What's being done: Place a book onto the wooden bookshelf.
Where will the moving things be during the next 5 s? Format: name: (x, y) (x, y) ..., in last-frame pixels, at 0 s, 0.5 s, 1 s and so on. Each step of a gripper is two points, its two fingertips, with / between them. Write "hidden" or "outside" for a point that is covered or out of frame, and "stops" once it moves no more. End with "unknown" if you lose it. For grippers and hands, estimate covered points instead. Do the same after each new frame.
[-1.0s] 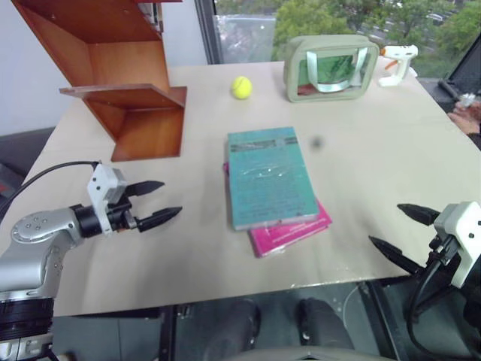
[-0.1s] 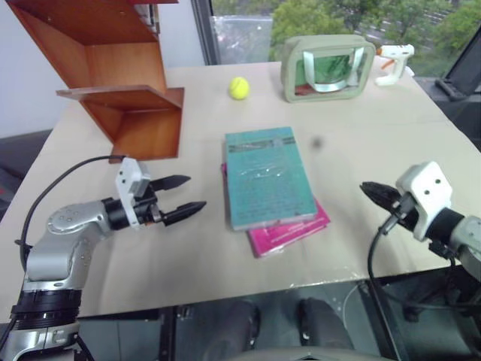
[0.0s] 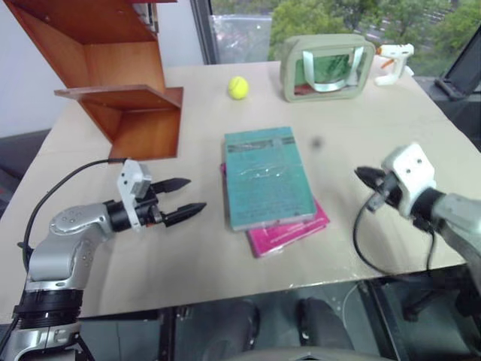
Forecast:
teal book: (268, 177) (262, 177) (253, 180) (247, 181) (243, 182) (250, 182) (248, 183) (284, 87) (188, 21) (161, 40) (133, 60)
left gripper: (191, 180)/(207, 204) (189, 186)/(195, 217) (182, 178)/(186, 218) (179, 188)/(190, 212) (193, 197)/(198, 195) (225, 187)/(232, 174) (224, 191)/(228, 183) (244, 102)/(253, 99) (184, 6)/(177, 29) (184, 17)/(188, 47) (185, 28)/(198, 65)
right gripper: (358, 168)/(354, 171) (310, 155)/(307, 158) (291, 159)/(288, 161) (321, 157)/(308, 176) (337, 180)/(322, 223) (328, 167)/(307, 217) (328, 167)/(306, 218) (344, 149)/(317, 196) (350, 124)/(322, 168) (349, 111)/(320, 156) (348, 98)/(319, 144)

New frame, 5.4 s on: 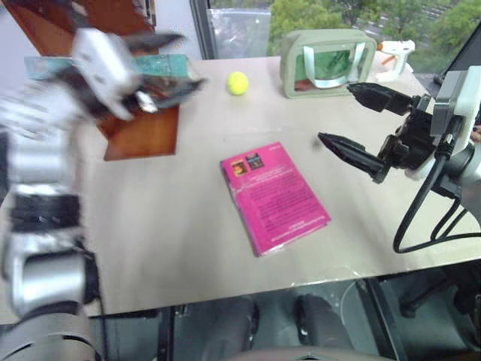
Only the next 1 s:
left gripper: (185, 36)/(206, 80) (209, 70)/(229, 80) (234, 99)/(244, 102)
right gripper: (346, 87)/(318, 135) (354, 94)/(323, 139) (359, 112)/(328, 153)

